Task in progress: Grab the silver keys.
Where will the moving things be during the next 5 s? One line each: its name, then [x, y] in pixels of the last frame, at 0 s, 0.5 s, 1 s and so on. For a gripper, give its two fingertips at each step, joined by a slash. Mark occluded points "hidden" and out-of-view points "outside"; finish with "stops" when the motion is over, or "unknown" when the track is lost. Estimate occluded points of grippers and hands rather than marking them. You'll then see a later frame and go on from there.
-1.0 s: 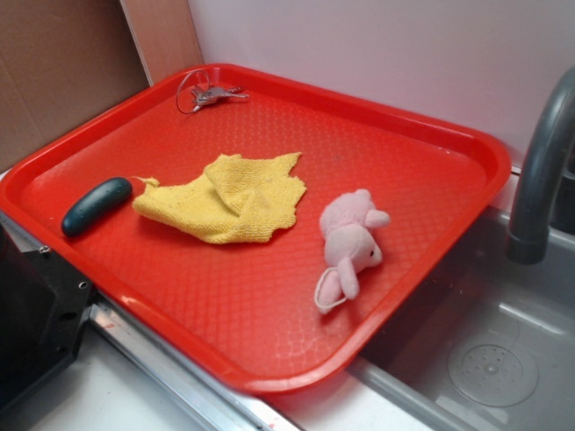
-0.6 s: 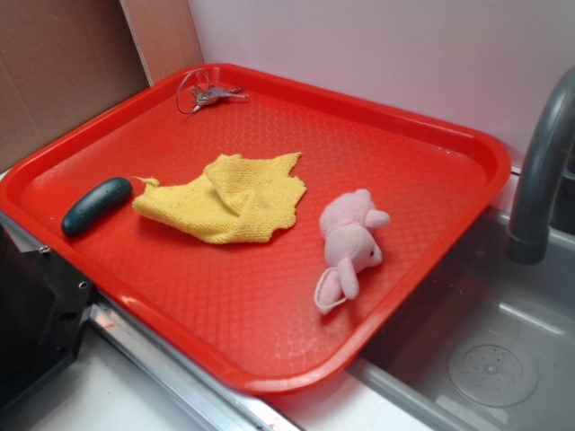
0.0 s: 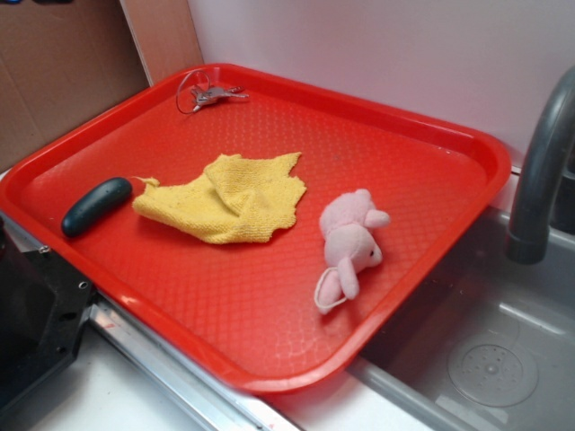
silver keys on a wire ring: [209, 93] [209, 93] [209, 93] [209, 93] [209, 93] [209, 93] [209, 93] [209, 94] [208, 94] [205, 87] [202, 75]
robot's right gripper: outside [126, 4]/[165, 13] [120, 7]/[157, 22] [118, 7]/[155, 22] [144, 60]/[179, 77] [180, 76]/[211, 93] [178, 65]/[209, 80] [190, 66]/[215, 78] [204, 73]/[214, 78] [210, 80]/[219, 85] [208, 82]/[217, 86]

